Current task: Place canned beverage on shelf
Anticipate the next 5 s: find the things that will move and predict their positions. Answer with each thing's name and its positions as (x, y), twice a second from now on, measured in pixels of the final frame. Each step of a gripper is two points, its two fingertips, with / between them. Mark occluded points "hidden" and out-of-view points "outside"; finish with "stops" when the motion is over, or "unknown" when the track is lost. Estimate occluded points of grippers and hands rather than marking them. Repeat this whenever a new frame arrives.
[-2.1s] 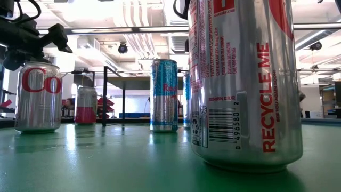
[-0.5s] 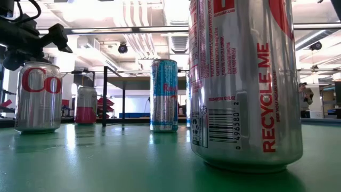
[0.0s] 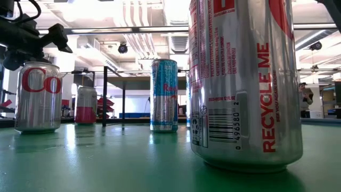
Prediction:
robot's right gripper: (205, 44)/(219, 46) (204, 48)/(218, 50) (204, 57)/(217, 58) (201, 56)/(217, 58) (204, 53)/(225, 55) (198, 44)/(226, 49) (221, 47)/(264, 48) (217, 54)/(262, 58) (226, 49)/(273, 50) (220, 54)/(265, 56) (219, 73)/(262, 73)

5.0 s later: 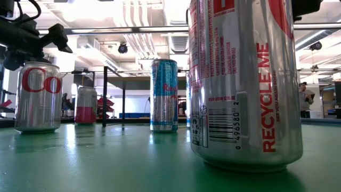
robot's right gripper: (219, 73)/(262, 73) (220, 58)/(249, 59) (212, 23)/(234, 28) (215, 20)/(232, 26) (214, 32)/(230, 35) (210, 44)/(225, 46) (209, 46)/(224, 48) (209, 47)/(224, 49) (208, 47)/(224, 49) (204, 46)/(226, 49) (205, 34)/(231, 40)

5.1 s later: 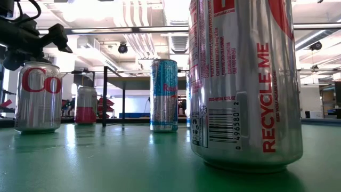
robot's right gripper: (207, 35)/(235, 41) (202, 44)/(234, 50) (188, 42)/(221, 51) (187, 45)/(220, 55) (179, 53)/(212, 62) (181, 71)/(211, 76) (180, 85)/(209, 87) (183, 89)/(201, 90) (187, 85)/(204, 87) (188, 90)/(208, 91) (183, 89)/(210, 90)

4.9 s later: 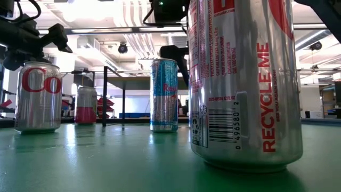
blue and silver Red Bull can: (199, 100) (199, 100) (199, 100) (199, 100) (199, 100) hidden (192, 64) (186, 38) (186, 49) (186, 61) (186, 63)
robot's right gripper: (184, 89)/(209, 90) (179, 85)/(210, 86) (182, 80)/(213, 81) (182, 90)/(213, 92) (184, 89)/(213, 92) (188, 87)/(207, 89) (181, 44)/(198, 48) (179, 28)/(193, 30) (175, 47)/(190, 48) (177, 51)/(191, 52) (177, 51)/(192, 52)

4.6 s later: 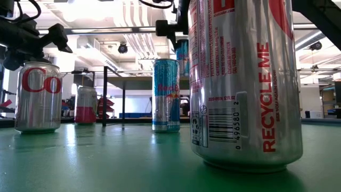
robot's right gripper: (178, 51)/(191, 52) (177, 51)/(192, 52) (177, 44)/(193, 46) (179, 29)/(196, 36) (177, 38)/(195, 43) (174, 46)/(193, 50) (174, 53)/(192, 56) (177, 58)/(191, 61) (182, 60)/(191, 61) stops

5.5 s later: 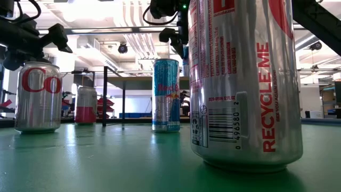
blue and silver Red Bull can: (166, 96) (166, 96) (166, 96) (166, 96) (166, 96) (166, 96) (166, 96) (166, 96) (166, 96) (168, 94) (177, 86)
robot's right gripper: (184, 60)/(193, 63) (186, 61)/(194, 63) (185, 60)/(194, 63) (179, 54)/(194, 58) (171, 45)/(193, 50) (165, 41)/(193, 48) (153, 44)/(189, 53) (145, 61)/(183, 69) (146, 85)/(183, 89) (154, 86)/(177, 89) (166, 63)/(187, 66)

